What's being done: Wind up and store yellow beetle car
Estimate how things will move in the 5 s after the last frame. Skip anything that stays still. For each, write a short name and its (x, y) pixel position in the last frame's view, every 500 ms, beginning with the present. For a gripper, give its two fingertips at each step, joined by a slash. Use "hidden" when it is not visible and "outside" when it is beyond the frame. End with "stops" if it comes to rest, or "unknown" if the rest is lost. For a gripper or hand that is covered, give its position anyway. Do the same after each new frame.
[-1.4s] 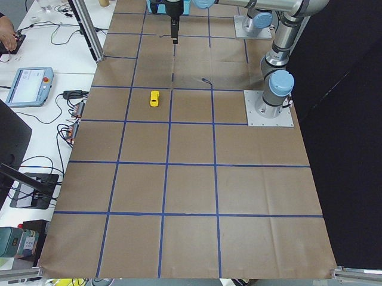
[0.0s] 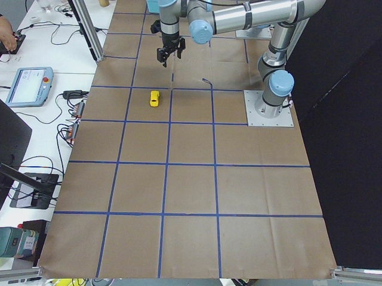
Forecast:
robot's left gripper: (165, 67)/(179, 60) (153, 83)/(169, 82) (148, 92)/(164, 92) (147, 96)/(162, 96) (149, 98)/(161, 98) (151, 97)/(158, 98) stops

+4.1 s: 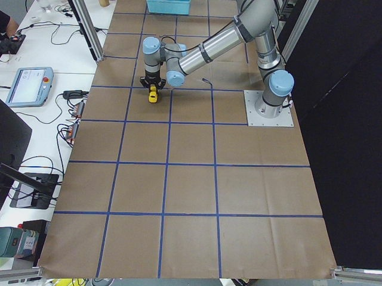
robot's left gripper: (151, 93)/(157, 94) (151, 94)/(157, 95) (152, 95)/(158, 96) (152, 95)/(158, 96) (151, 96)/(157, 97) (151, 97)/(157, 98) (151, 97)/(157, 98) (151, 97)/(157, 98) (150, 97)/(157, 98) (151, 100)/(157, 101) (151, 101)/(157, 102)

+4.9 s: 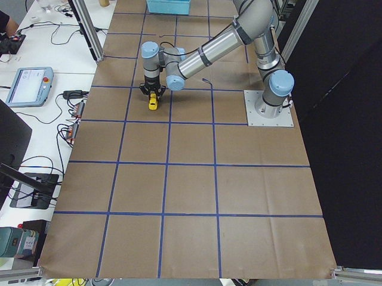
yellow beetle toy car: (153, 101) (153, 103) (153, 105) (153, 106) (153, 108) (153, 109) (153, 111) (153, 112) (153, 109) (158, 85) (162, 59)
robot's left gripper: (151, 101)/(157, 101) (151, 103)/(157, 104) (150, 105)/(157, 106) (150, 106)/(156, 106) (150, 107)/(156, 108) (150, 108)/(157, 108) (150, 110)/(157, 110) (150, 111)/(156, 112) (149, 108)/(158, 109) (150, 88)/(166, 86) (162, 63)/(171, 53)

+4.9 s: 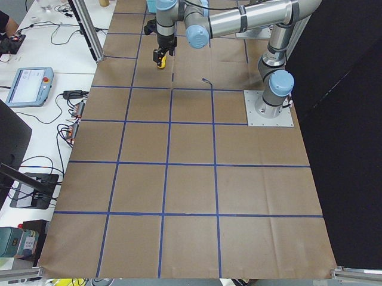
yellow beetle toy car: (162, 61) (163, 46) (164, 31) (164, 31) (164, 31) (164, 31) (164, 31) (164, 31) hidden hidden hidden
robot's left gripper: (159, 66)/(170, 57) (172, 50)/(176, 38) (177, 46)/(181, 34) stops
robot's right gripper: outside (180, 0)/outside (183, 1)/outside (180, 2)/outside (172, 9)/(159, 6) (168, 24)/(156, 24) (169, 33)/(157, 33) (170, 34)/(158, 34) (167, 33)/(161, 33) (162, 20)/(156, 20) outside

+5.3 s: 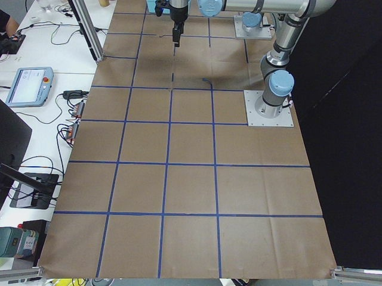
robot's right gripper: outside outside outside (170, 0)/outside (172, 6)/(173, 3) (171, 4)/outside outside outside outside outside outside

